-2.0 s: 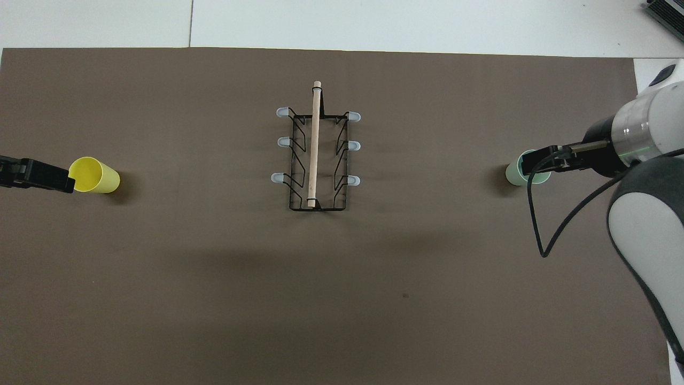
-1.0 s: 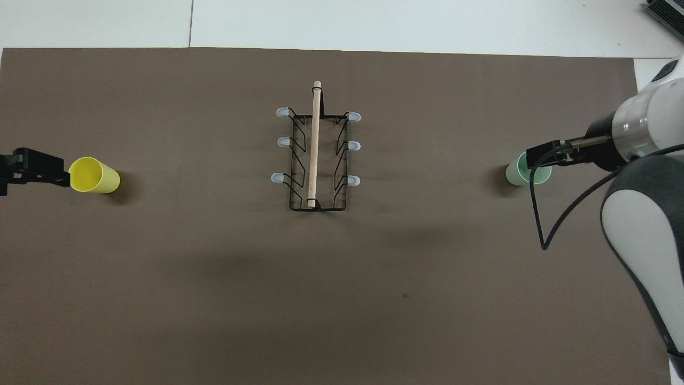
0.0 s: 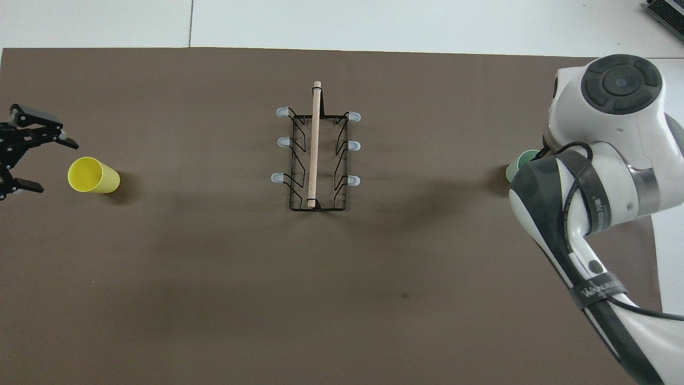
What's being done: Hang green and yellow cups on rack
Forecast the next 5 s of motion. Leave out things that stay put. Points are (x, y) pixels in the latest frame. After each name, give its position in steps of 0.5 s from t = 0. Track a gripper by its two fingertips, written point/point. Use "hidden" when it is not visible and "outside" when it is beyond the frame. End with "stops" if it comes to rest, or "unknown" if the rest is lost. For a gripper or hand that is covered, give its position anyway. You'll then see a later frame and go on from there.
yellow cup: (94, 175) (94, 175) (94, 175) (94, 175) (94, 175) (94, 174) (96, 171) (92, 160) (68, 137) (91, 131) (145, 134)
pale green cup: (529, 168) (529, 168) hidden (529, 168) (529, 168) (529, 168) (529, 168) (532, 168) (538, 170) (541, 167) (544, 157)
robot's left gripper: (69, 145)/(36, 185) (59, 117)/(48, 163) (40, 118)/(41, 158) (40, 141)/(49, 176) (61, 164)/(72, 196) (88, 161)/(105, 190) (100, 157)/(116, 188) (101, 152)/(114, 174) (76, 126)/(91, 150) (87, 115)/(92, 146) (144, 120)/(130, 148)
robot's right gripper: (575, 138)/(537, 169) (573, 143)/(549, 184) (558, 139)/(553, 182) (516, 147)/(515, 186) (503, 156)/(501, 193) (497, 160)/(504, 195) (506, 161)/(517, 195) (517, 157)/(530, 191) (528, 155)/(543, 187) (532, 155)/(541, 178) (530, 147)/(534, 172)

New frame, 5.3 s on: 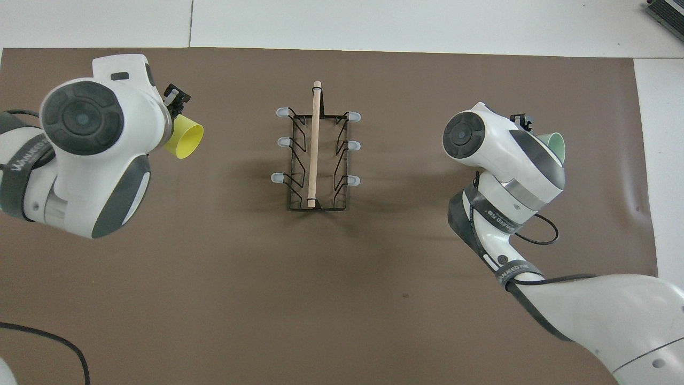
yellow cup: (182, 136) (215, 137) (237, 154) (256, 166) (270, 172) hidden (285, 180) stops
pale green cup: (546, 150) hidden (453, 129) (434, 119) (429, 120) (419, 138) (349, 174) (345, 179) (341, 184) (340, 181) (344, 171)
robot's left gripper: (173, 111)/(155, 137) (209, 115)/(188, 138) (252, 137)/(228, 157) (264, 145)/(239, 163) (282, 150)/(252, 172) (281, 143)/(246, 168) (252, 103)/(215, 131) (212, 88)/(168, 109) (167, 86)/(119, 98) (101, 107)/(47, 110) (64, 159)/(7, 155)
robot's right gripper: (532, 139)/(531, 165) (498, 132)/(489, 157) (446, 120)/(432, 143) (417, 103)/(403, 129) (417, 105)/(406, 133) (405, 118)/(392, 147) (340, 154)/(322, 178) (340, 159)/(322, 182) (336, 164)/(318, 187) (335, 163)/(317, 186) (336, 151)/(318, 173)

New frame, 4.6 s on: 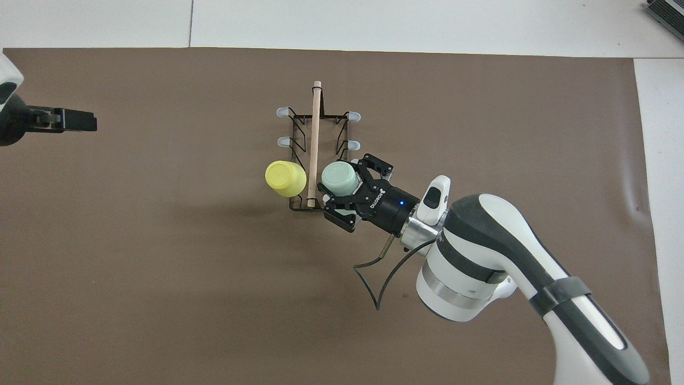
pale green cup: (340, 181) (345, 168) (349, 168) (340, 173) (340, 176) (340, 175) (342, 174) (345, 175) (344, 181) stops
robot's left gripper: (90, 120)/(34, 120) (66, 165)/(10, 159) (56, 175)/outside (61, 179)/(3, 175) stops
robot's right gripper: (334, 163)/(316, 185) (338, 148)/(320, 171) (343, 149)/(326, 171) (333, 155)/(316, 176) (334, 158)/(317, 179) (333, 158)/(318, 178) (341, 155)/(318, 185) (349, 158)/(323, 187) (348, 167)/(321, 193) (351, 171)/(322, 196) (357, 170)/(328, 196)

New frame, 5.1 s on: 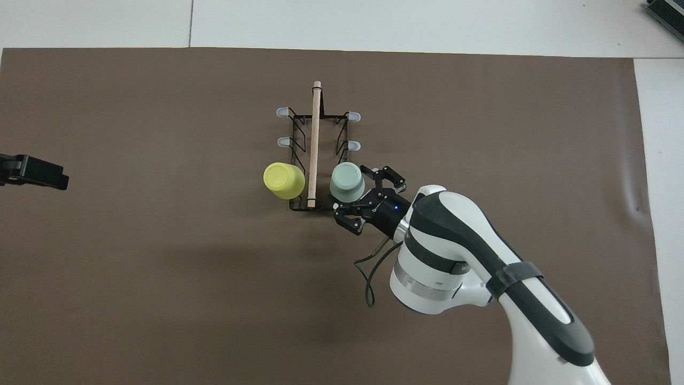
robot's right gripper: (361, 169)/(332, 196) (368, 165)/(339, 194) (378, 156)/(348, 188) (407, 132)/(375, 169) (448, 102)/(424, 145) (497, 110)/(486, 158) (542, 124)/(534, 174) (557, 150)/(539, 191) (547, 169)/(514, 194) (557, 179)/(519, 194) (583, 177)/(537, 191)

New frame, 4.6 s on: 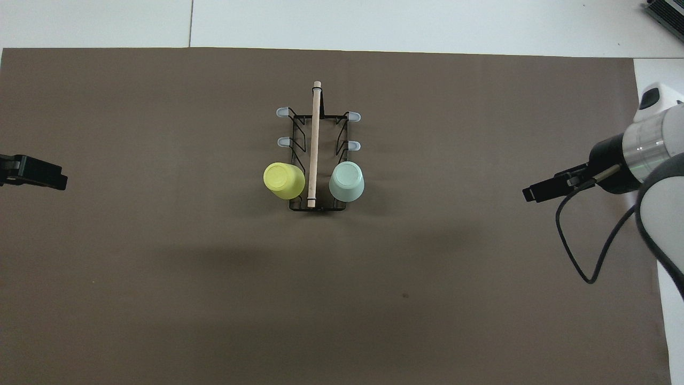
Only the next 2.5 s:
robot's right gripper: (568, 180)/(528, 194) (582, 177)/(535, 190) (594, 179)/(545, 185) (593, 178)/(543, 186) (596, 178)/(545, 184) (600, 174)/(548, 180)

